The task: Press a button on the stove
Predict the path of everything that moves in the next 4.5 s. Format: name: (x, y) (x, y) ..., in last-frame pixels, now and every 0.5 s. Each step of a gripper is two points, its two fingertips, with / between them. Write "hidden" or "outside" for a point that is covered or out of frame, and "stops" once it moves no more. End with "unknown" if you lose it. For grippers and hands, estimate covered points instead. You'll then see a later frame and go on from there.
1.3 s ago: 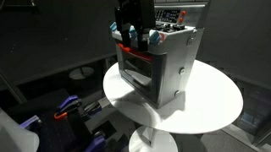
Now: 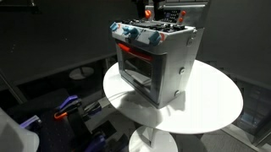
black robot gripper: (141, 19)/(158, 20) (159, 7)/(175, 9) (169, 12)/(182, 16) (175, 17)/(188, 20) (177, 20)/(190, 23) (178, 21)/(191, 25) (178, 22)/(190, 25) (173, 16)/(187, 19) (160, 11)/(177, 12) (149, 9)/(168, 8)

